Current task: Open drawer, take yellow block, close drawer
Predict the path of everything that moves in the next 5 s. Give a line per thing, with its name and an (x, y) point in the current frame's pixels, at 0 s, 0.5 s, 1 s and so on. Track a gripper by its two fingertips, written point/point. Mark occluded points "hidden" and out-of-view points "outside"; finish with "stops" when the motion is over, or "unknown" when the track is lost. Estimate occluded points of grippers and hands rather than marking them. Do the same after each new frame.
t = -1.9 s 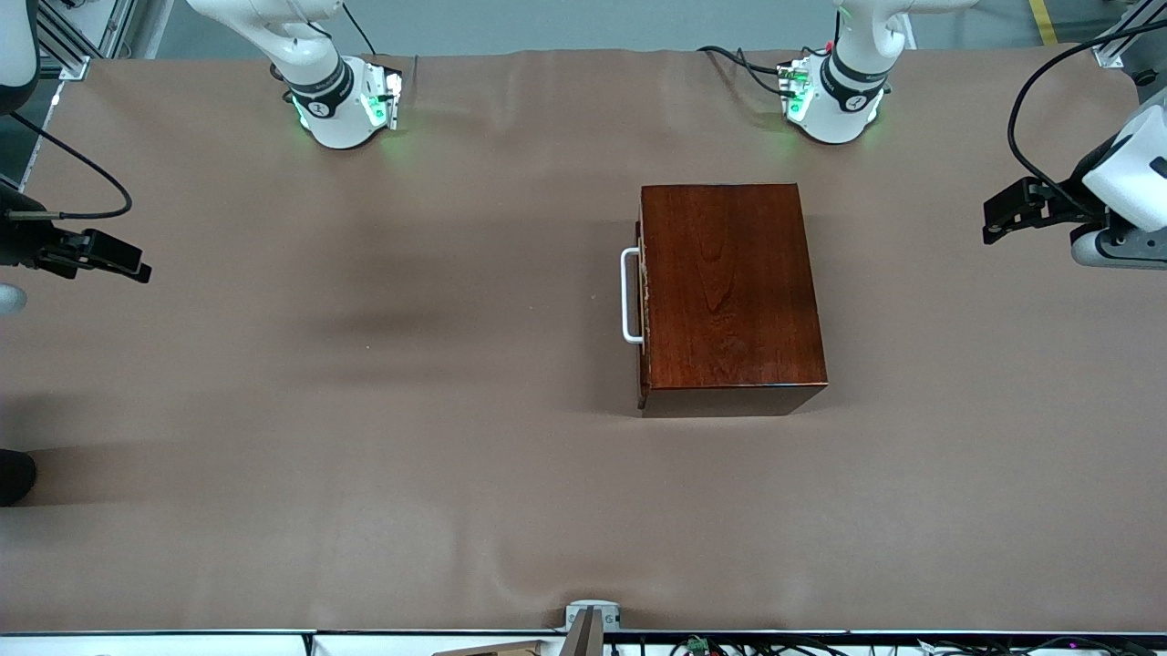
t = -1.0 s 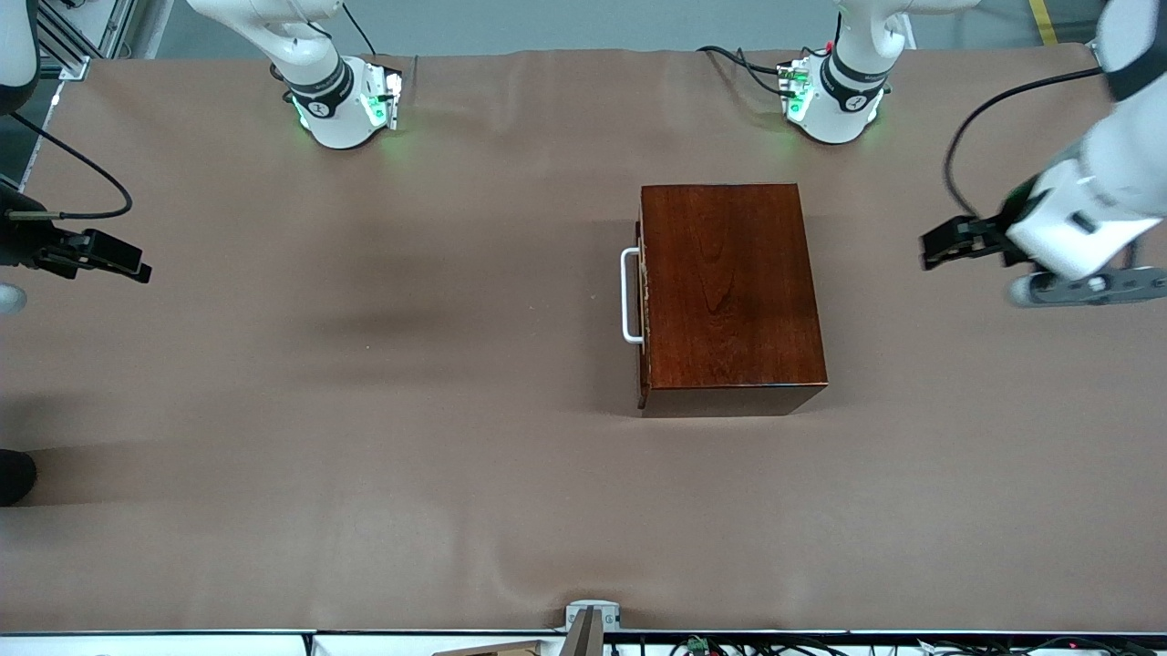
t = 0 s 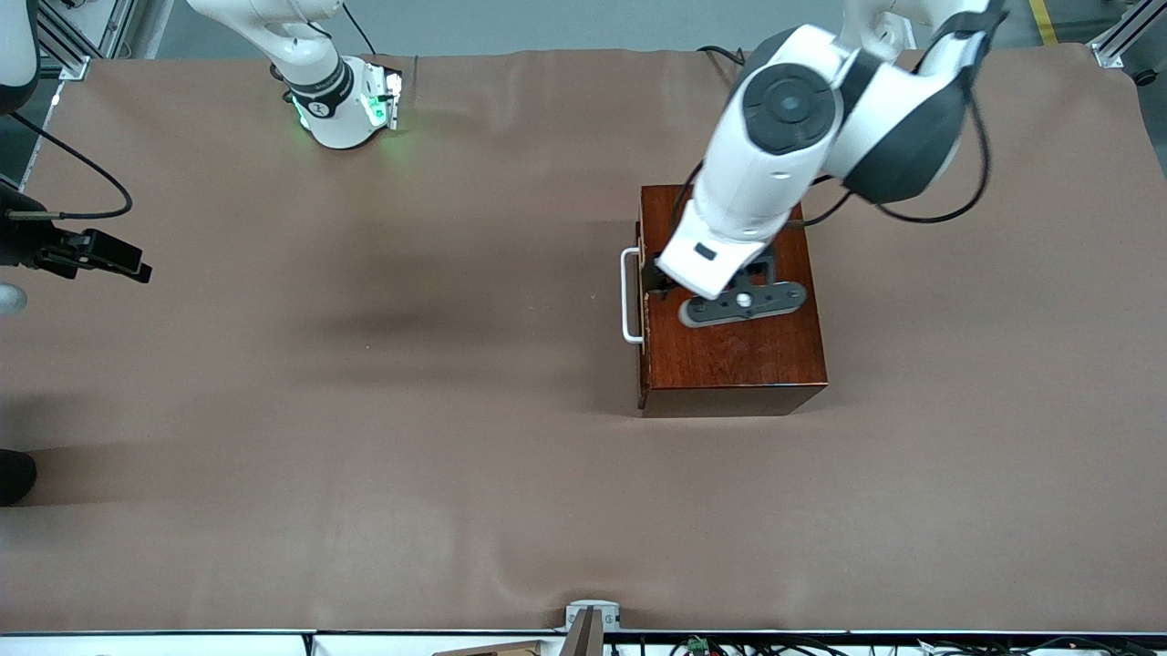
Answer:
wooden drawer with white handle: (717, 299) (717, 299) (717, 299) (717, 299) (716, 299) (715, 299) (706, 299) (681, 301) (659, 301) stops
yellow block: hidden hidden hidden hidden hidden hidden hidden (646, 339) (626, 339) stops
robot's left gripper: (662, 294)/(727, 285) (588, 277)/(648, 270) (570, 287)/(624, 277) (579, 299)/(630, 288) (577, 301)/(627, 291) (579, 305)/(627, 296) (559, 314)/(608, 303) (533, 318)/(583, 307) (516, 317)/(566, 306) (499, 308)/(550, 299) (502, 308)/(553, 298)

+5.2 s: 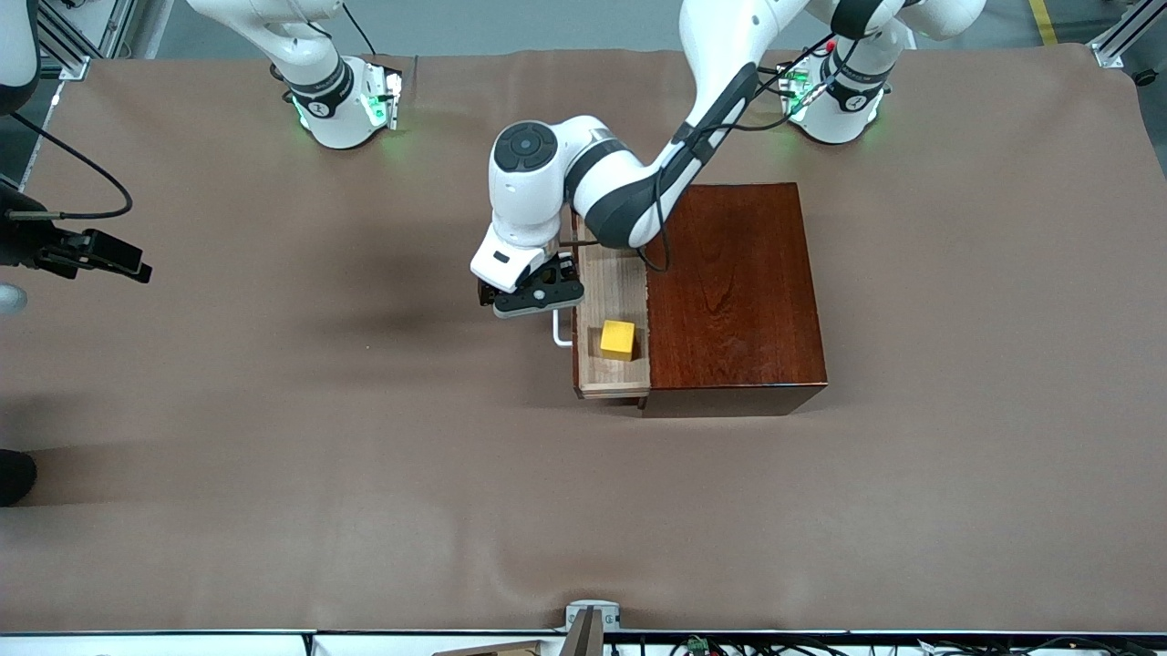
yellow block: (618, 339) (618, 339) (618, 339) (618, 339) (618, 339) (618, 339) (618, 339) (618, 339) (619, 341) (620, 346) (524, 339)
robot's left gripper: (501, 310)/(553, 301) (569, 362)/(627, 340) (673, 416)/(725, 383) (767, 422)/(822, 389) (817, 420)/(875, 388) (870, 415)/(932, 386) (916, 395)/(984, 374) (953, 312)/(1028, 306) (968, 241)/(1045, 240) stops
robot's right gripper: (78, 272)/(146, 276) (78, 272)/(146, 276) (163, 271)/(228, 274) (375, 261)/(427, 294) (529, 269)/(546, 322) (608, 283)/(605, 336) (606, 309)/(603, 360) (610, 316)/(607, 366) (612, 322)/(609, 370) (617, 333)/(615, 362) (589, 296)/(589, 330)

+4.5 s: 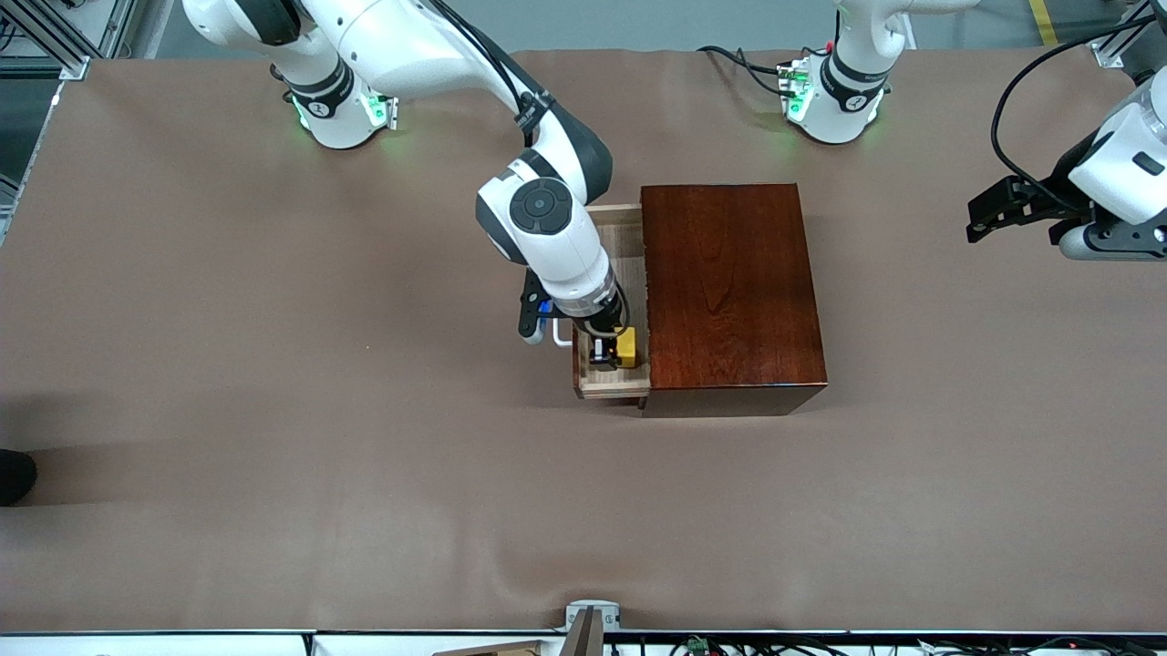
yellow block: (620, 346) (514, 338) (407, 330) (339, 378) (329, 415) (331, 429) (335, 421) (343, 406) stops
robot's left gripper: (972, 237)/(1048, 239) (974, 238)/(1050, 240) (973, 239)/(1050, 240) (972, 241)/(1048, 243) (969, 242)/(1045, 244) (969, 243)/(1045, 245) (905, 268)/(980, 269) (796, 279)/(863, 273) (755, 291)/(821, 280) (630, 301)/(688, 277) (566, 297)/(607, 258)
robot's right gripper: (616, 332)/(615, 361) (579, 292)/(580, 326) (395, 317)/(415, 346) (291, 381)/(316, 396) (310, 414)/(338, 419) (311, 435)/(340, 438) (314, 411)/(342, 414) (328, 407)/(355, 410) (309, 417)/(354, 423) (239, 386)/(294, 390) (148, 304)/(206, 313)

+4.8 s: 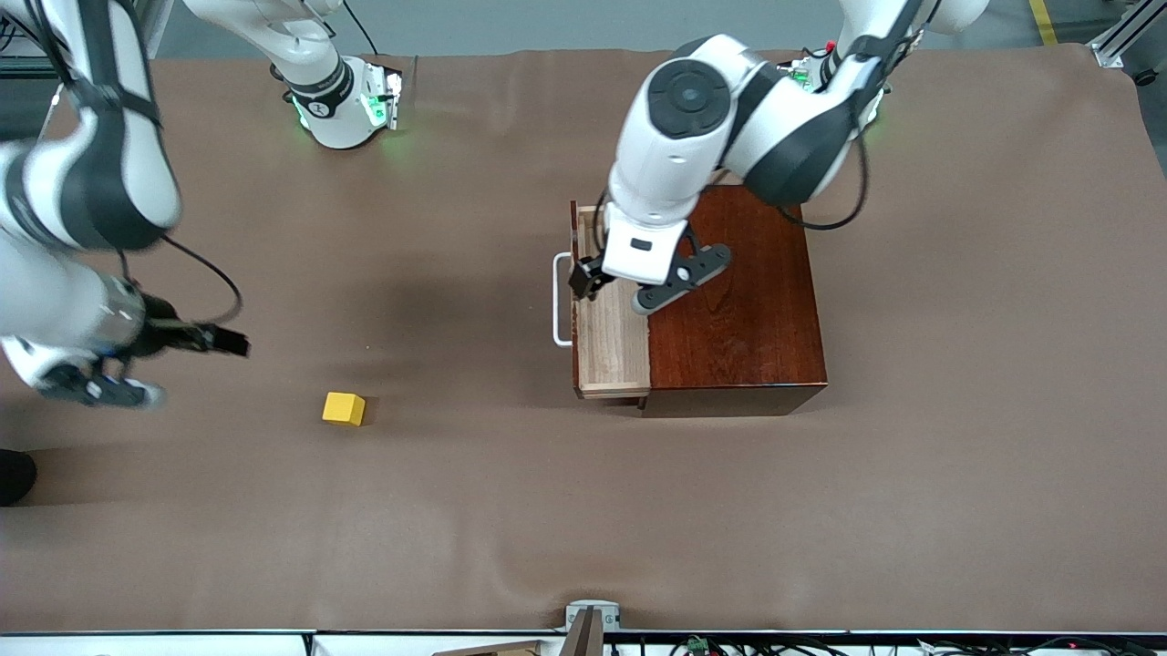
wooden drawer with white handle: (651, 301) (651, 301) (651, 301) (651, 301) (651, 301) (655, 301) (671, 300) (705, 299) (717, 299) stops
robot's left gripper: (591, 295)/(642, 265) (545, 294)/(576, 250) (541, 304)/(551, 253) (538, 322)/(536, 271) (555, 314)/(554, 264) (566, 312)/(565, 263) (583, 311)/(581, 263) (624, 311)/(619, 262) (639, 313)/(634, 265) (638, 312)/(633, 264) (664, 333)/(653, 282)
robot's right gripper: (186, 343)/(244, 350) (125, 265)/(184, 275) (112, 234)/(175, 243) (110, 236)/(174, 244) (102, 236)/(167, 244) (93, 236)/(161, 243) stops

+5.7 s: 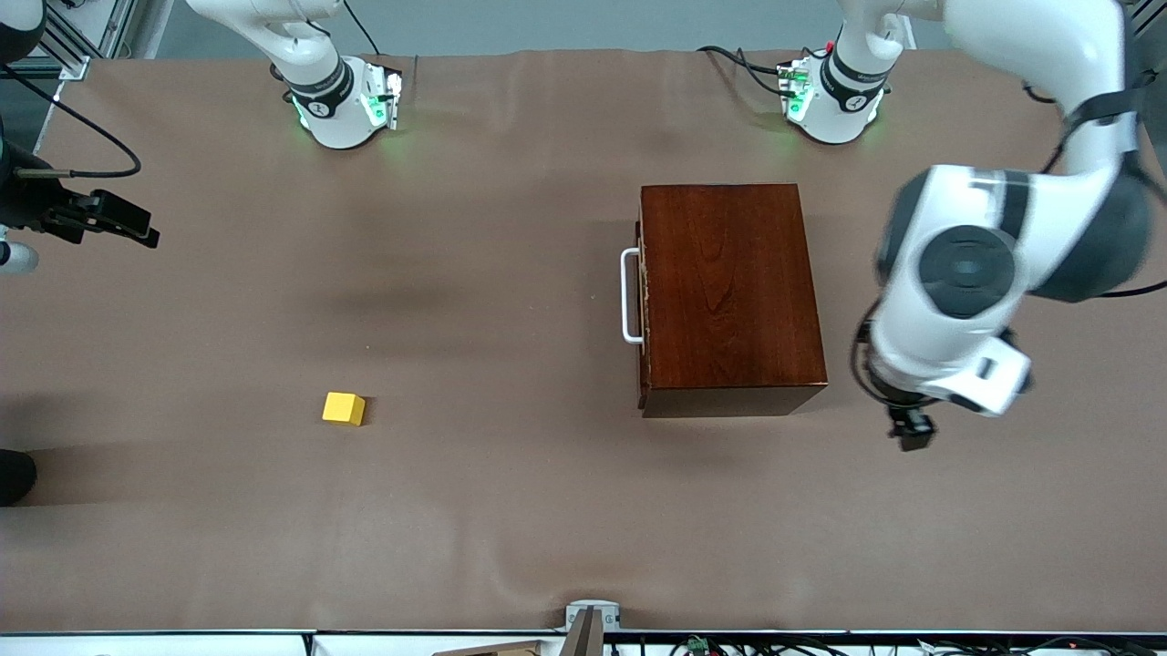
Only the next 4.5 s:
robot's left gripper: (897, 432)/(873, 369) (975, 422)/(965, 354) (983, 346)/(1008, 288) (991, 290)/(1042, 252) (974, 264)/(1042, 248) (980, 244)/(1055, 237) (984, 234)/(1061, 237) (992, 234)/(1072, 239) (985, 242)/(1064, 247) (985, 242)/(1063, 247)

